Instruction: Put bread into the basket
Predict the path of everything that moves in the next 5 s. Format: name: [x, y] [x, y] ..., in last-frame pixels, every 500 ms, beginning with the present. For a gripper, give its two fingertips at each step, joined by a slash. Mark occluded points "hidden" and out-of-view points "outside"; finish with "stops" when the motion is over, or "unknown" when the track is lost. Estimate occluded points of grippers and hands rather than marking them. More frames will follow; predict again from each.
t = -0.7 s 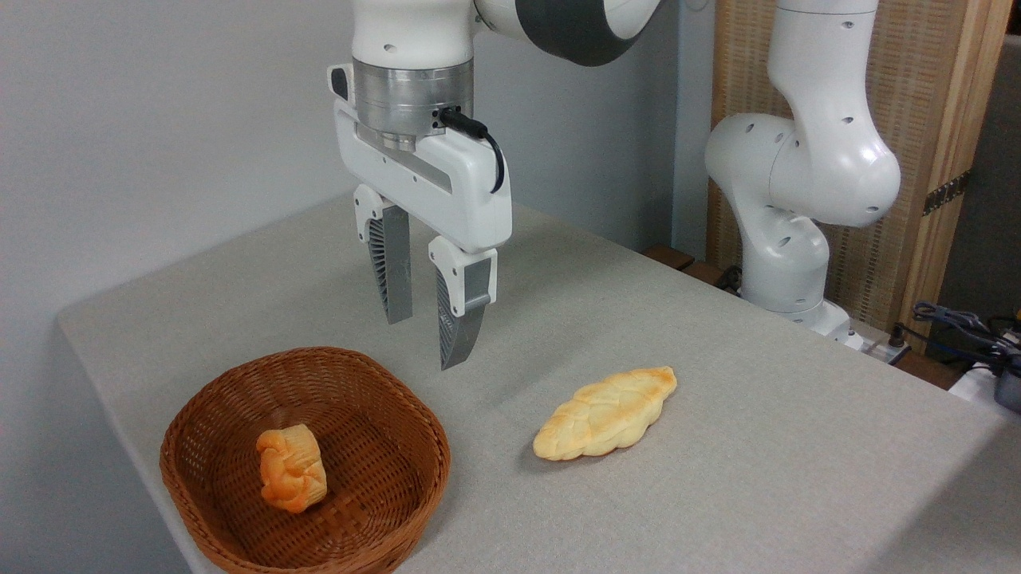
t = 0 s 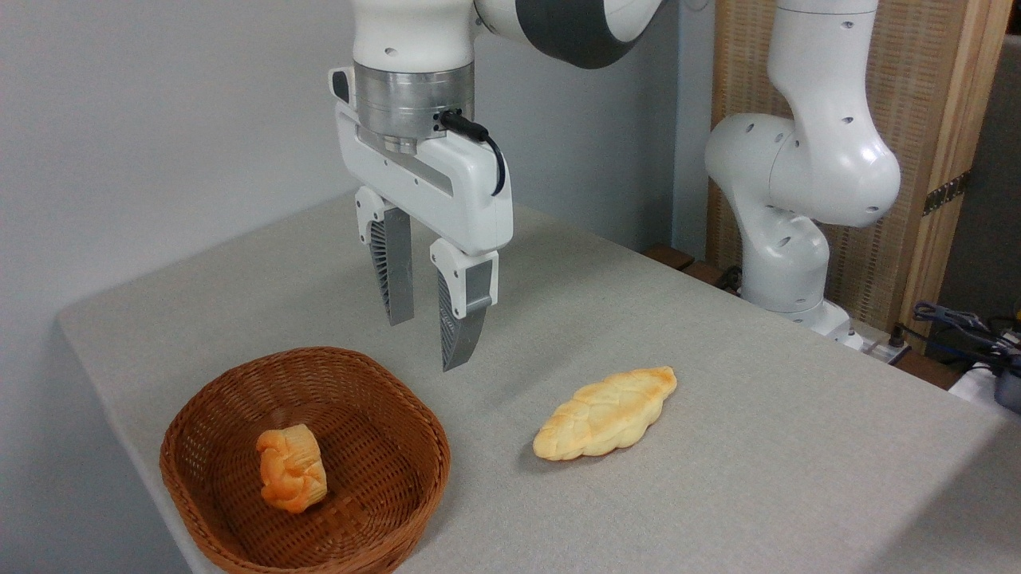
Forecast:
robot gripper: [402, 320]/[455, 367] [402, 320]/[455, 367] [402, 320]/[455, 367] [405, 322]/[459, 368] [413, 328]/[469, 375] [423, 336]/[481, 384] [443, 339]/[502, 387] [478, 335]/[536, 381] [511, 336]/[569, 380] [540, 357]/[597, 401] [568, 378]/[625, 422]

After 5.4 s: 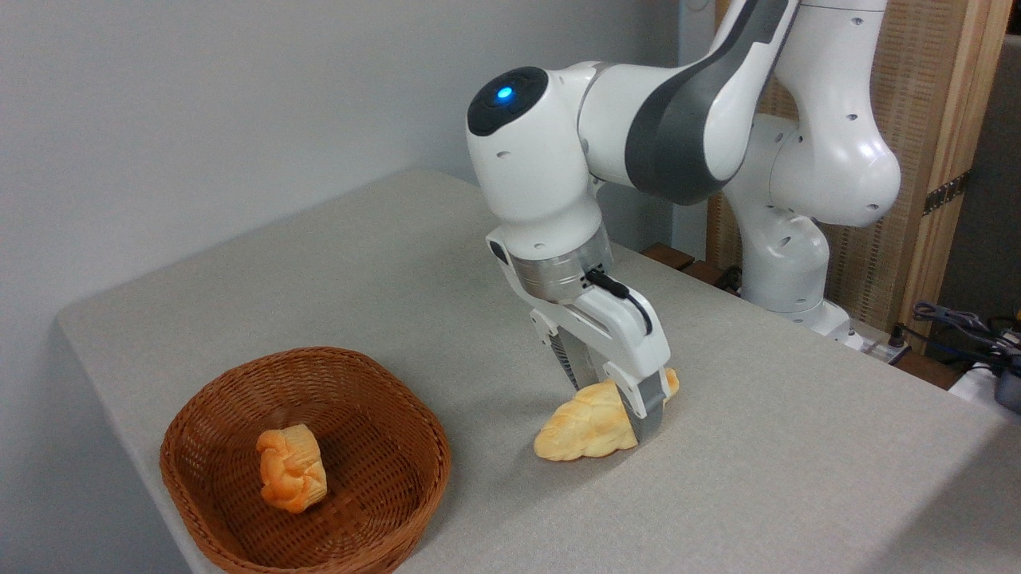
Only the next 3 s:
long braided bread loaf: [605, 415] [609, 420] [577, 411] [473, 384] [357, 394] [317, 411] [362, 502]
robot gripper: [590, 395]/[648, 438] [602, 406]/[641, 432] [574, 395]/[608, 419] [473, 369]/[508, 396] [364, 379]/[394, 411] [324, 387]/[357, 437] [319, 384]/[357, 438]

